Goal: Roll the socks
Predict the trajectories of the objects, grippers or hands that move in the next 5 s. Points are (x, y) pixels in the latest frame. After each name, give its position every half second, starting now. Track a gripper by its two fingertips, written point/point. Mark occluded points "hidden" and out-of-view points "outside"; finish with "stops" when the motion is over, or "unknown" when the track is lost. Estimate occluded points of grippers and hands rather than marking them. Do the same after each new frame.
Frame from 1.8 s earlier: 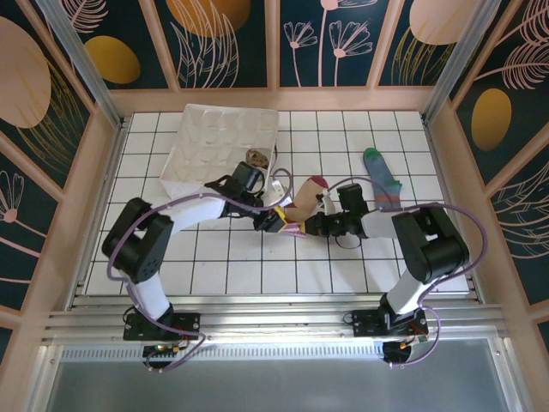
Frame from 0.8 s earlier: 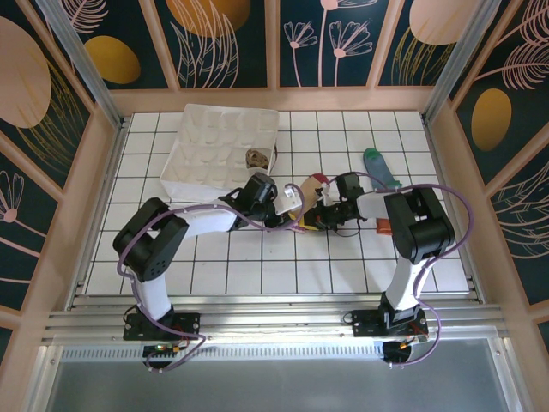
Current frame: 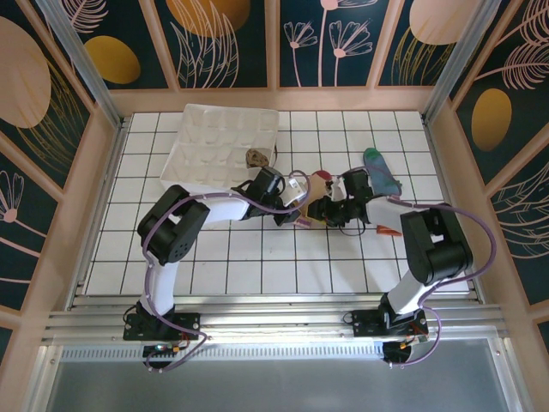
tan sock with maroon toe: (309, 200) (309, 199) (304, 198) (301, 197) (303, 200) (307, 207) (310, 213) (311, 215) (309, 215) (303, 215) (302, 215)
robot's left gripper: (297, 211)/(299, 214) (299, 213)/(301, 215) (289, 213)/(293, 221) (288, 214)/(289, 227) (292, 216)/(291, 227) (301, 227)/(301, 228) (302, 233)/(302, 233) (303, 234)/(303, 234) (301, 233)/(301, 233) (290, 222)/(293, 226) (295, 223)/(296, 237)
robot's right gripper: (306, 215)/(312, 219) (307, 214)/(313, 216) (304, 215)/(305, 216) (302, 216)/(303, 216) (302, 217)/(302, 217) (309, 220)/(315, 221) (311, 221)/(317, 222) (309, 227)/(316, 229) (305, 228)/(309, 229) (300, 227)/(301, 227) (300, 227)/(300, 227)

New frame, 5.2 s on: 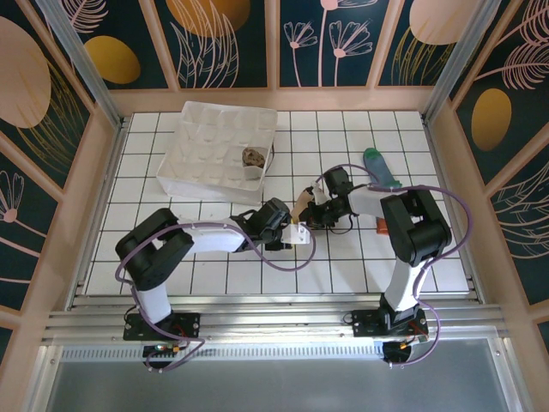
tan sock with maroon toe: (302, 215) (308, 219) (313, 222) (315, 225) (313, 224) (311, 224) (312, 224) (312, 224) (307, 225) (307, 225) (312, 233)
robot's left gripper: (291, 226)/(291, 239) (293, 232)/(293, 233) (303, 240)/(303, 241) (306, 241)/(306, 242) (301, 238)/(303, 244) (301, 220)/(302, 233) (300, 232)/(300, 246) (304, 236)/(304, 238) (301, 240)/(301, 242) (307, 246)/(307, 248) (320, 249)/(320, 251)
robot's right gripper: (299, 227)/(300, 227) (296, 226)/(303, 227) (314, 224)/(322, 226) (313, 232)/(322, 234) (313, 234)/(313, 234) (309, 234)/(309, 234) (307, 234)/(307, 234) (317, 225)/(325, 230) (317, 220)/(317, 221) (306, 218)/(307, 218) (303, 217)/(312, 219)

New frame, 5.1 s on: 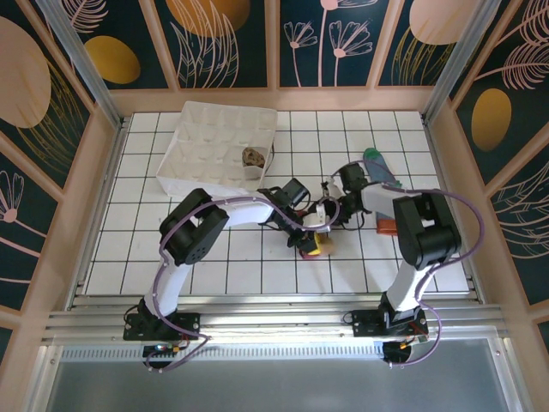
tan sock with maroon toe: (313, 235) (316, 235) (316, 234) (316, 233) (316, 233) (314, 230) (311, 228) (312, 227) (315, 225) stops
robot's left gripper: (318, 249)/(318, 250) (315, 248)/(315, 249) (314, 246)/(314, 247) (314, 245)/(314, 246) (314, 245)/(314, 245) (308, 239)/(310, 243) (299, 222)/(301, 231) (309, 226)/(310, 242) (308, 237)/(308, 242) (314, 233)/(314, 234) (315, 233)/(315, 233)
robot's right gripper: (308, 219)/(317, 221) (317, 234)/(329, 238) (318, 234)/(329, 239) (318, 238)/(328, 242) (318, 239)/(322, 240) (315, 235)/(316, 236) (313, 234)/(314, 235) (313, 234)/(314, 235) (313, 234)/(314, 235) (321, 225)/(330, 229) (323, 229)/(332, 233)

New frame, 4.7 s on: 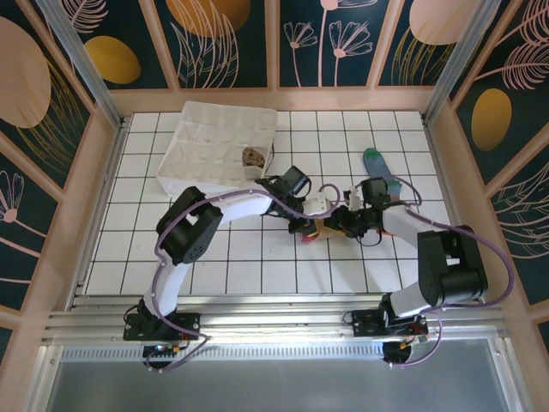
robot's left gripper: (316, 230)/(316, 230) (314, 235)/(314, 235) (302, 233)/(303, 240) (303, 224)/(305, 239) (308, 232)/(310, 244) (314, 235)/(314, 236) (314, 237)/(314, 238) (315, 244)/(315, 245) (320, 239)/(320, 239) (321, 237)/(321, 238) (316, 233)/(317, 238)
robot's right gripper: (323, 225)/(332, 229) (321, 230)/(330, 234) (312, 232)/(313, 232) (313, 232)/(313, 232) (313, 232)/(313, 232) (322, 227)/(328, 231) (326, 222)/(330, 224) (310, 221)/(312, 221) (319, 212)/(329, 216) (327, 228)/(338, 233) (323, 230)/(324, 230)

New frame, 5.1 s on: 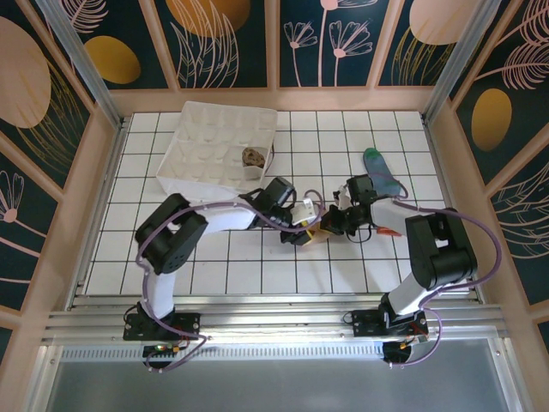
robot's left gripper: (309, 230)/(311, 238) (306, 228)/(307, 244) (307, 235)/(307, 235) (313, 238)/(313, 239) (314, 241)/(315, 242) (312, 241)/(313, 242) (288, 232)/(292, 245) (310, 233)/(312, 247) (318, 233)/(318, 233) (321, 235)/(321, 236) (322, 239)/(322, 240)
robot's right gripper: (321, 229)/(321, 230) (318, 229)/(318, 229) (318, 229)/(318, 229) (317, 228)/(328, 232) (321, 230)/(333, 235) (322, 232)/(323, 233) (317, 231)/(318, 231) (315, 231)/(316, 232) (316, 228)/(319, 230) (326, 220)/(337, 226) (323, 226)/(329, 230)

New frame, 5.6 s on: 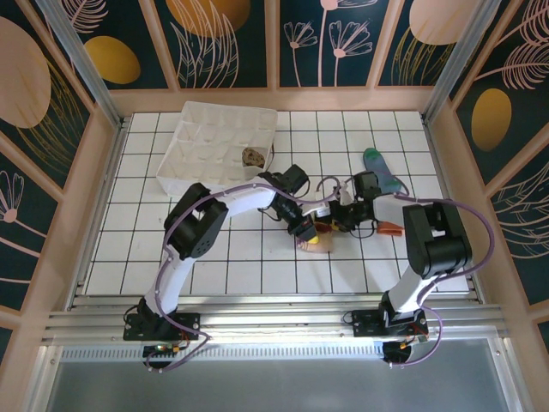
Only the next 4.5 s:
tan sock with maroon toe: (316, 239) (318, 236) (319, 233) (317, 232) (316, 230) (323, 227) (327, 228) (329, 229) (329, 229) (324, 227)
robot's left gripper: (315, 240)/(315, 240) (318, 233)/(318, 233) (315, 227)/(317, 229) (301, 224)/(304, 238) (308, 227)/(309, 241) (317, 228)/(317, 229) (319, 228)/(319, 229) (322, 231)/(322, 232) (322, 230)/(322, 231) (313, 219)/(317, 229)
robot's right gripper: (314, 220)/(324, 225) (325, 226)/(337, 232) (324, 230)/(329, 232) (322, 230)/(324, 232) (318, 229)/(321, 231) (325, 221)/(337, 223) (328, 222)/(341, 225) (334, 221)/(345, 229) (330, 223)/(339, 232) (327, 223)/(327, 224)

